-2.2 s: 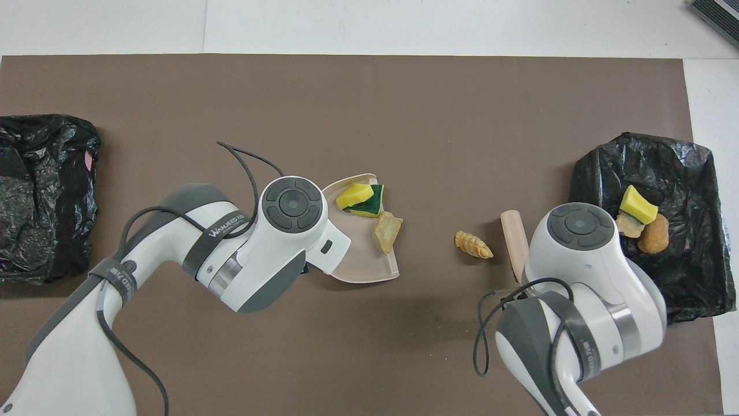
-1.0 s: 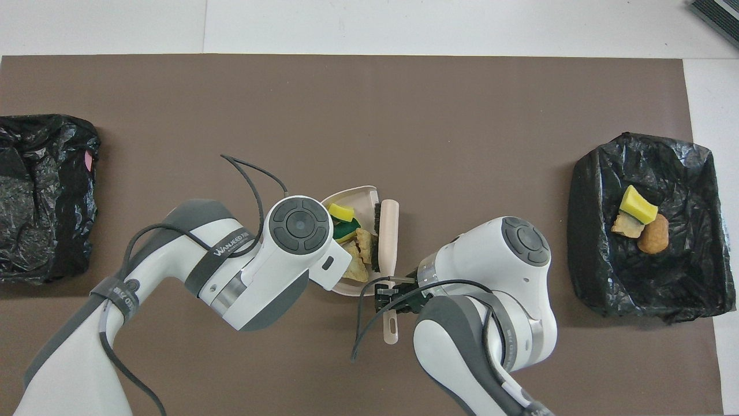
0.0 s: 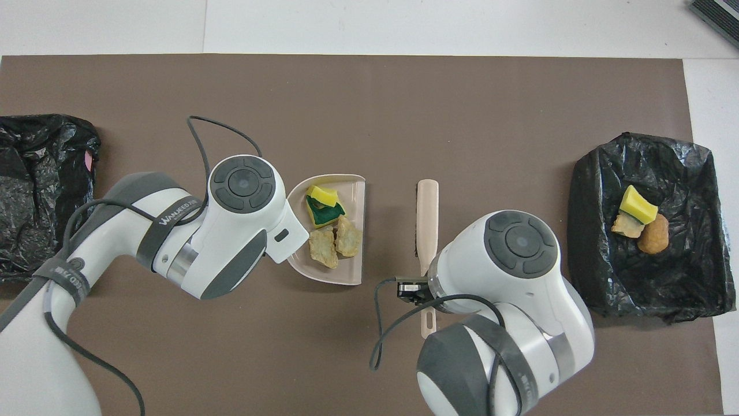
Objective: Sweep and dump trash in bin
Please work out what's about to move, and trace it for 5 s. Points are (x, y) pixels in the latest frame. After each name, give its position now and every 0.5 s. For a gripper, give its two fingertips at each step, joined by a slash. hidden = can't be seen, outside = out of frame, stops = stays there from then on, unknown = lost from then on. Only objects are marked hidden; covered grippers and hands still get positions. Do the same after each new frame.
beige dustpan: (299, 229) (235, 207) (136, 189) (36, 182) (7, 179) hidden hidden hidden hidden hidden (51, 173)
beige hand brush: (427, 258) (393, 305) (369, 344) stops
yellow and green sponge: (324, 205) (260, 184) (155, 166) (57, 161) hidden hidden hidden hidden (6, 175) (7, 177) hidden
small croissant: (346, 237) (280, 218) (179, 199) (59, 194) (3, 196) hidden (17, 211) stops
pale bread piece: (323, 246) (253, 228) (150, 214) (55, 211) hidden hidden hidden hidden hidden hidden hidden
robot's left gripper: (261, 228)/(263, 214) (197, 205)/(199, 190) (73, 198)/(73, 181) outside outside outside outside outside outside outside outside
robot's right gripper: (431, 302)/(418, 301) (398, 345)/(384, 344) (373, 391)/(360, 391) (372, 395)/(359, 395) (378, 394)/(365, 395) (379, 392)/(367, 392) (384, 386)/(359, 387) (395, 346)/(349, 344) (461, 262)/(411, 258) (563, 202)/(503, 204) (635, 207)/(569, 208)

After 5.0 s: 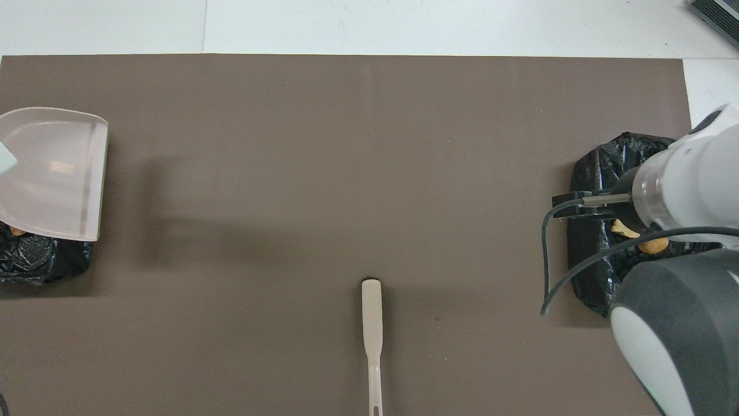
beige dustpan: (42, 173) (146, 172) (250, 169) (320, 177) (342, 175) (353, 177) (358, 183) (369, 188) (375, 191) stops
robot's left gripper: outside (84, 195)/(78, 178) (209, 210)/(196, 199) (298, 215)/(284, 208) (320, 208)/(305, 204) (348, 204)/(333, 202) (357, 209)/(343, 208) (384, 214)/(370, 215) (389, 198)/(353, 202) (321, 177)/(272, 177) (201, 183)/(146, 175)
robot's right gripper: (629, 207)/(563, 209) (668, 208)/(601, 204) (714, 221)/(643, 215) outside/(672, 216) (735, 220)/(667, 216) stops

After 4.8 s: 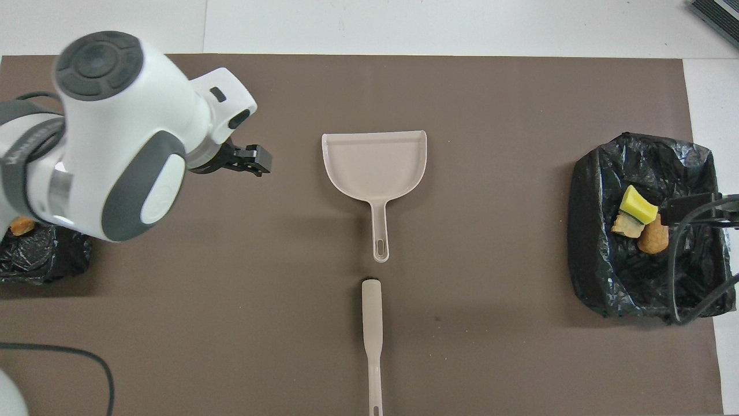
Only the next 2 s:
robot's left gripper: (254, 169)/(202, 166) (142, 197)/(83, 187) (82, 204)/(18, 192) (61, 208)/outside (54, 213)/outside

